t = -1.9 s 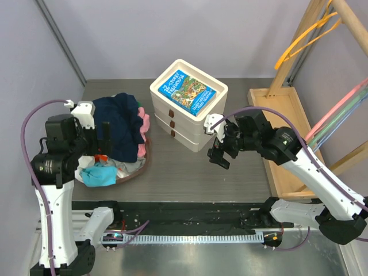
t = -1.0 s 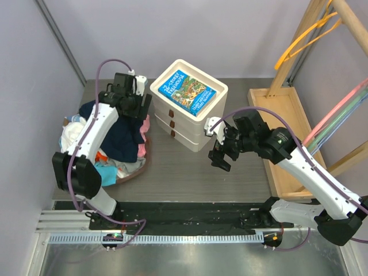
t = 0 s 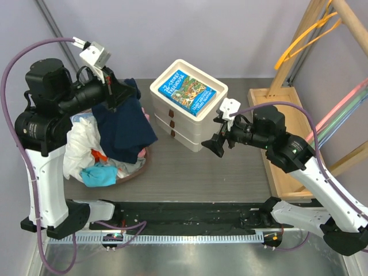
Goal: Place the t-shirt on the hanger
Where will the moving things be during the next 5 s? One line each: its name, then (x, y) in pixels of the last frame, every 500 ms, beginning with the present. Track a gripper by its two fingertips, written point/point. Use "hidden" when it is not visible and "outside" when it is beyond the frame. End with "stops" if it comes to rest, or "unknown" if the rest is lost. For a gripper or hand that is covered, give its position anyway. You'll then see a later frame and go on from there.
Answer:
navy t-shirt: (122, 124) (150, 134) (133, 162) (145, 151) (148, 154) (151, 151) (158, 143) (164, 128) (160, 123) (156, 122) (155, 122)
robot's left gripper: (136, 89)/(137, 89) (145, 121)/(145, 121) (130, 123)/(130, 124) (142, 109)/(142, 109) (150, 115)/(150, 115) (159, 106)/(159, 107) (118, 109)/(135, 112) (134, 135)/(147, 147) (158, 139)/(172, 156) (179, 137)/(194, 149) (185, 131)/(188, 133)
robot's right gripper: (202, 143)/(213, 121) (194, 138)/(204, 114) (178, 162)/(179, 138) (175, 153)/(178, 124) (162, 141)/(166, 112) (150, 136)/(150, 136) (169, 102)/(169, 102) (163, 80)/(163, 80) (156, 76)/(156, 76) (159, 71)/(159, 71) (157, 73)/(158, 73)

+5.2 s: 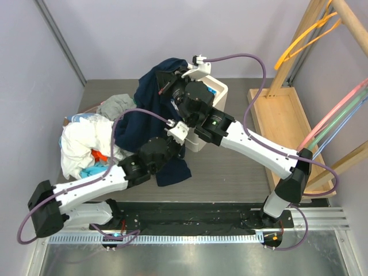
navy t-shirt: (154, 122) (175, 95) (177, 131) (179, 167) (179, 175) (178, 175) (179, 170) (180, 163) (184, 171) (189, 182) (191, 186)
robot's left gripper: (183, 134)/(184, 134) (140, 114)/(140, 114) (154, 136)/(155, 137) (153, 159)/(153, 159) (150, 171)/(150, 171) (151, 171)/(151, 171) (151, 171)/(151, 171) (148, 149)/(148, 150) (153, 98)/(153, 98) (159, 163)/(159, 164) (162, 179)/(163, 181)
robot's right gripper: (159, 72)/(159, 72) (213, 48)/(214, 48) (236, 97)/(236, 97) (216, 156)/(226, 151) (214, 170)/(219, 148) (200, 172)/(198, 160) (197, 163)/(196, 161) (209, 126)/(209, 126) (245, 93)/(245, 93) (230, 148)/(230, 148) (224, 175)/(224, 174)

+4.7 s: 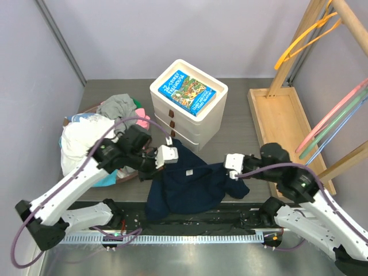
orange hanger: (311, 36) (311, 36) (311, 36) (311, 36) (311, 36) (311, 36) (311, 35) (311, 31) (306, 32) (280, 56) (225, 114)
robot's left gripper: (161, 178)/(161, 178) (161, 171)/(164, 181) (147, 143)/(157, 167) (150, 138)/(161, 162) (155, 138)/(165, 162) (152, 134)/(163, 159) (149, 130)/(162, 154) (149, 128)/(163, 151) (150, 128)/(164, 151) (151, 129)/(164, 152) (146, 135)/(157, 161)
robot's right gripper: (225, 162)/(225, 162) (223, 176)/(224, 164) (216, 102)/(231, 84) (250, 45)/(276, 53) (296, 37)/(315, 55) (293, 32)/(309, 48) (295, 34)/(303, 41) (299, 32)/(300, 34) (296, 31)/(298, 32) (270, 59)/(272, 60) (234, 121)/(236, 119)

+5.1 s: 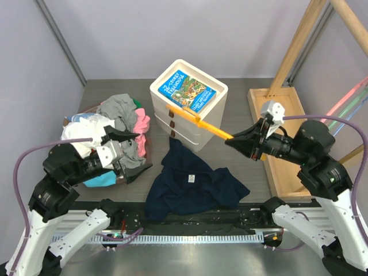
orange hanger: (212, 129) (205, 163) (200, 169) (195, 167) (192, 167) (194, 170) (207, 173) (229, 173) (231, 171) (225, 172) (221, 174)
robot's left gripper: (142, 135)/(154, 162) (160, 146)/(163, 173) (169, 166)/(170, 174) (164, 173)/(164, 174) (167, 171)/(167, 172) (167, 172)/(167, 173) (162, 164)/(166, 177) (163, 164)/(172, 170) (165, 163)/(174, 168) (170, 167)/(171, 167) (171, 163)/(172, 164)
robot's right gripper: (226, 138)/(227, 137) (220, 169)/(220, 168) (220, 171)/(219, 169) (218, 168)/(227, 151) (208, 175)/(205, 151) (203, 169)/(202, 162) (221, 169)/(221, 168) (240, 168)/(240, 167) (240, 166)/(240, 165) (233, 167)/(234, 166) (227, 169)/(227, 168)

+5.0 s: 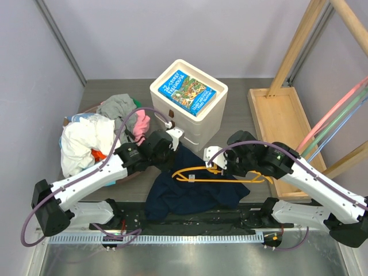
navy t-shirt: (191, 186) (191, 186) (191, 186) (191, 186) (190, 185) (186, 184) (180, 182) (178, 181) (177, 183) (176, 184) (175, 180)
orange hanger: (221, 174) (221, 175) (221, 175) (219, 172) (211, 170) (202, 169) (193, 167) (191, 167) (188, 166) (184, 165) (175, 151)
robot's left gripper: (170, 163)/(173, 164) (168, 165)/(175, 170) (169, 167)/(174, 171) (174, 163)/(175, 163) (181, 157)/(181, 157) (186, 160)/(186, 160) (183, 155)/(187, 160) (164, 145)/(168, 168) (172, 159)/(173, 169) (176, 163)/(176, 165) (169, 149)/(170, 151)
robot's right gripper: (227, 169)/(227, 168) (228, 170)/(228, 169) (228, 171)/(228, 170) (227, 169)/(227, 168) (219, 166)/(219, 165) (207, 167)/(207, 166) (198, 162)/(198, 161) (200, 161)/(200, 160) (195, 161)/(195, 160) (193, 157)/(193, 156) (210, 149)/(224, 131)

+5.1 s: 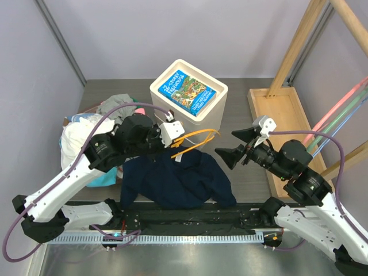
navy t-shirt: (175, 178) (177, 175) (177, 174) (176, 172) (174, 174) (173, 174) (173, 174) (174, 174) (177, 173) (183, 168) (182, 172)
orange hanger: (173, 147) (174, 142) (173, 140) (171, 141) (172, 152) (168, 152) (168, 152) (171, 152) (175, 151) (183, 146) (183, 150)
robot's left gripper: (168, 146)/(169, 148) (170, 139)/(171, 141) (170, 139)/(171, 140) (162, 140)/(163, 141) (160, 154)/(161, 155) (155, 151)/(156, 153) (153, 153)/(154, 154) (153, 151)/(154, 153) (160, 151)/(160, 153) (170, 142)/(170, 144) (169, 145)/(169, 147)
robot's right gripper: (215, 148)/(230, 132) (205, 156)/(222, 146) (197, 153)/(214, 145) (217, 146)/(217, 146) (219, 142)/(219, 142) (222, 144)/(222, 144) (221, 145)/(221, 145) (223, 144)/(223, 144) (222, 141)/(222, 141) (220, 143)/(221, 142) (224, 150)/(228, 130)

